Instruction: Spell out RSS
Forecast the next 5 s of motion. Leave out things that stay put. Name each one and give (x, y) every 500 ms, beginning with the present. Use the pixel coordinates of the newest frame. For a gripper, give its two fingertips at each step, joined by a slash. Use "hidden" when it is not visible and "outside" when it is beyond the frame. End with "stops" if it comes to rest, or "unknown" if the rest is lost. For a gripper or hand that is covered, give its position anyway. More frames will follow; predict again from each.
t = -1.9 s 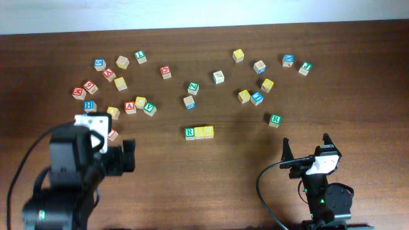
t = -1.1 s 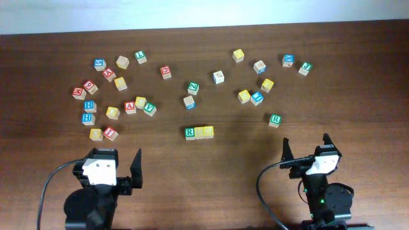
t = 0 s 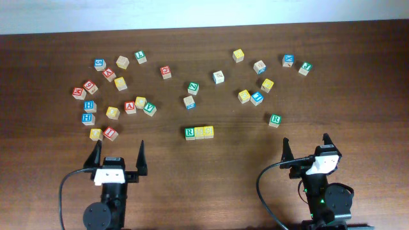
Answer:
robot's left gripper: (101, 141)/(138, 142) (92, 150)/(128, 144) stops

